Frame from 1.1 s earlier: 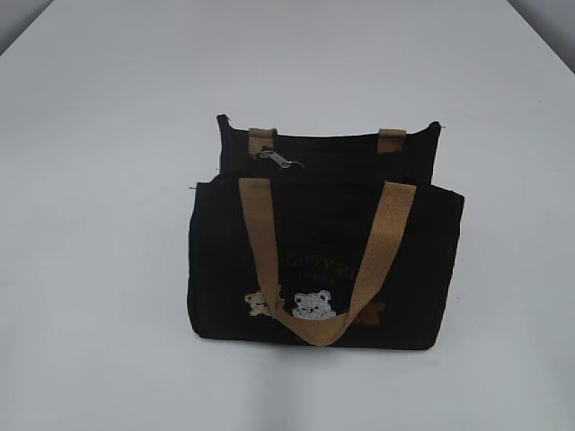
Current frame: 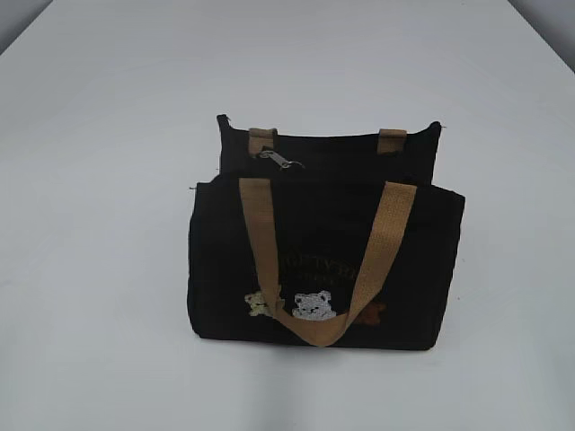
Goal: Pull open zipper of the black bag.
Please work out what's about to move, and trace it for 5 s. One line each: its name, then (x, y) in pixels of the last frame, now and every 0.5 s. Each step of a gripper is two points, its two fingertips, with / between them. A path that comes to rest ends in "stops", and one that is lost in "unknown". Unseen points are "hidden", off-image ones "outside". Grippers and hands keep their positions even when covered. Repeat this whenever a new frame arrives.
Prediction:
silver zipper pull: (280, 160) (280, 160) (280, 160) (282, 159) (275, 149) (275, 149) (276, 150) (276, 150) (337, 150) (401, 149) (465, 149)
robot's left gripper: outside outside (167, 154)/(195, 128) (239, 155)/(263, 138) (253, 136)/(255, 135) stops
robot's right gripper: outside outside (482, 124)/(526, 92) (323, 112)/(351, 76) (285, 140)/(304, 109) (273, 147)/(287, 120) (267, 153)/(281, 127) (284, 163)/(293, 141) (297, 161)/(299, 157) (383, 141)/(385, 137) (487, 149)/(487, 149)

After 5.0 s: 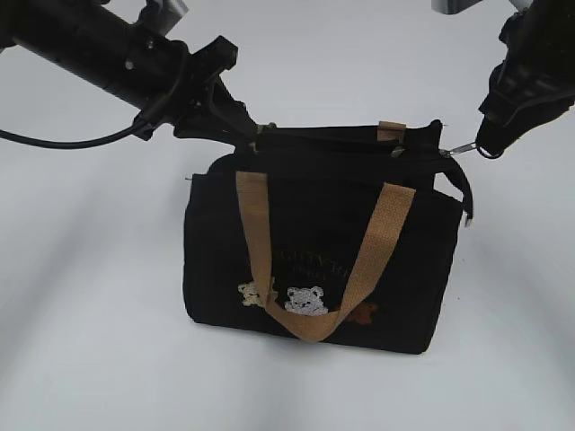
robot's left gripper: (254, 139)/(256, 138) (253, 139)/(256, 138) (227, 135)/(246, 127) (87, 158)/(124, 156) outside outside stops
robot's right gripper: (486, 150)/(486, 150) (495, 149)/(495, 149) (488, 151)/(515, 138) (536, 228)/outside outside outside stops

